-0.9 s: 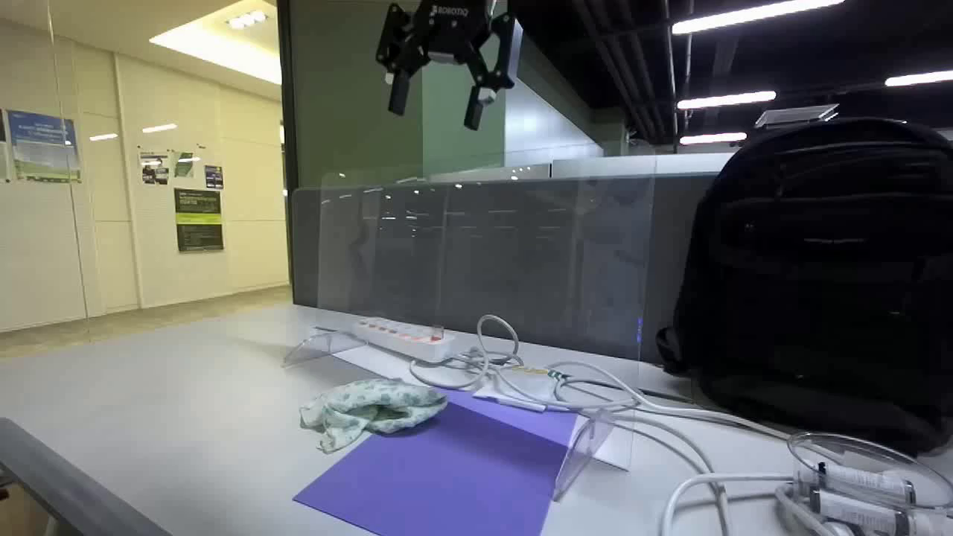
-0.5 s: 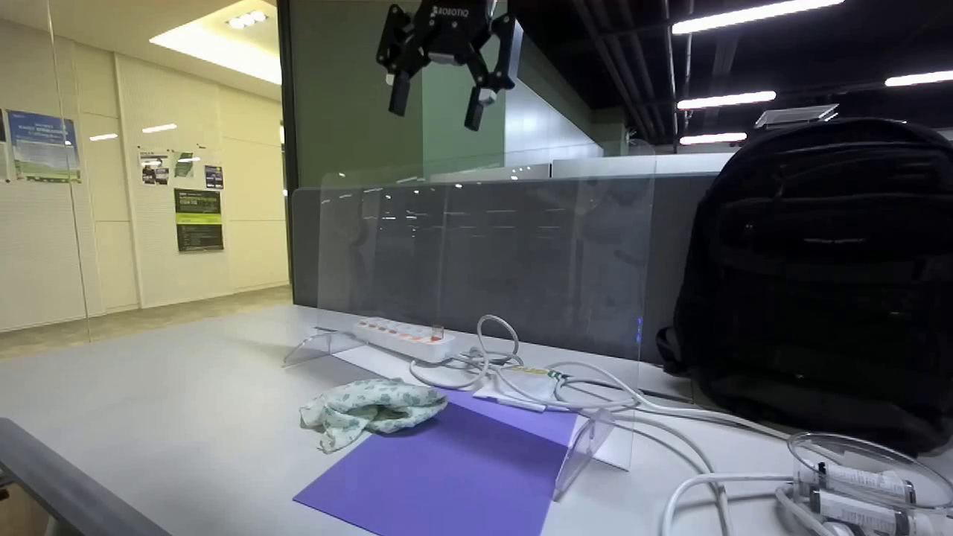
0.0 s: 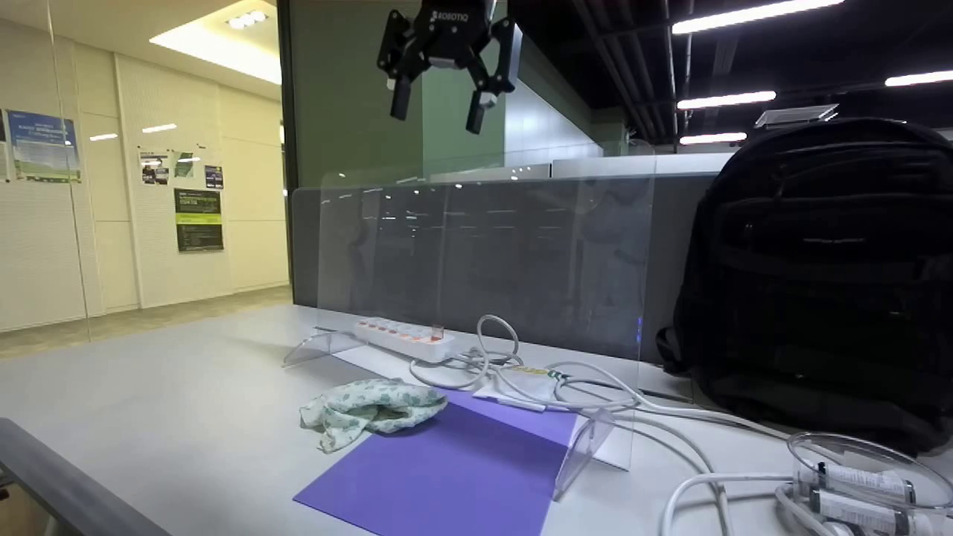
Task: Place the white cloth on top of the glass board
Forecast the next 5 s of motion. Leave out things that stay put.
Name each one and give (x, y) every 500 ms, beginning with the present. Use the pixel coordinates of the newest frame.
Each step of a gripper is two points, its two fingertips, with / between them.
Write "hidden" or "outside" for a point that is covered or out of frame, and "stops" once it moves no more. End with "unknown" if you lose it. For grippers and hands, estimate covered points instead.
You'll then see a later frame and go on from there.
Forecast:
gripper: (471, 132)/(402, 121) (417, 218)/(352, 207) (373, 301)/(312, 289) (378, 306)/(319, 294) (373, 328)/(320, 323) (369, 359)/(317, 355) (349, 381)/(301, 374) (350, 413)/(306, 401) (361, 421)/(322, 407) (353, 418)/(336, 411) (344, 407)/(343, 406)

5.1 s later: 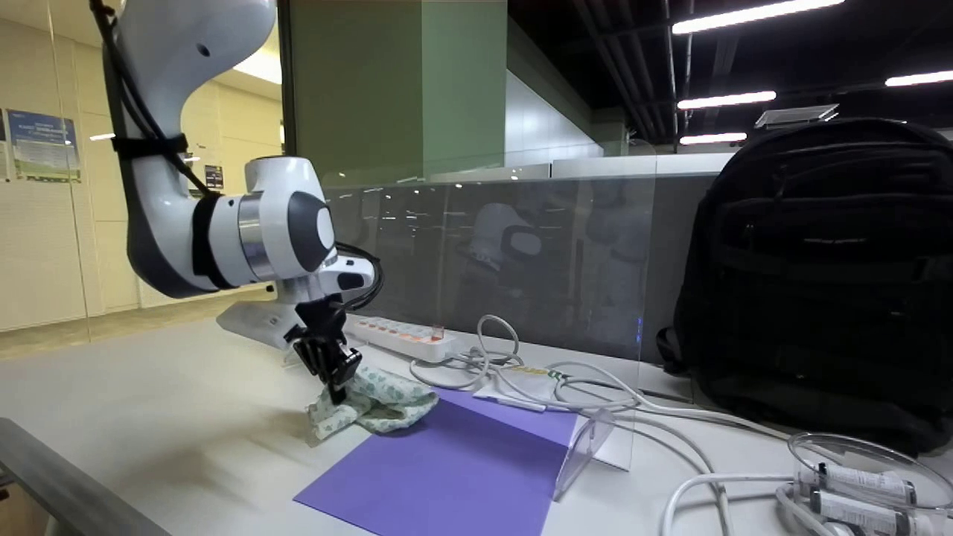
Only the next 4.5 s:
white cloth with green pattern: (371, 404) (367, 374) (364, 334) (362, 294) (360, 253) (366, 226) (363, 194) (379, 166) (393, 175) (400, 202)
gripper: (339, 400)/(338, 399) (335, 339)/(334, 338) (340, 246)/(339, 245) (344, 221)/(343, 220) (363, 200)/(362, 200) (370, 176)/(369, 176) (376, 144)/(375, 144) (404, 128)/(403, 127) (425, 149)/(424, 148) (434, 155)/(419, 152)

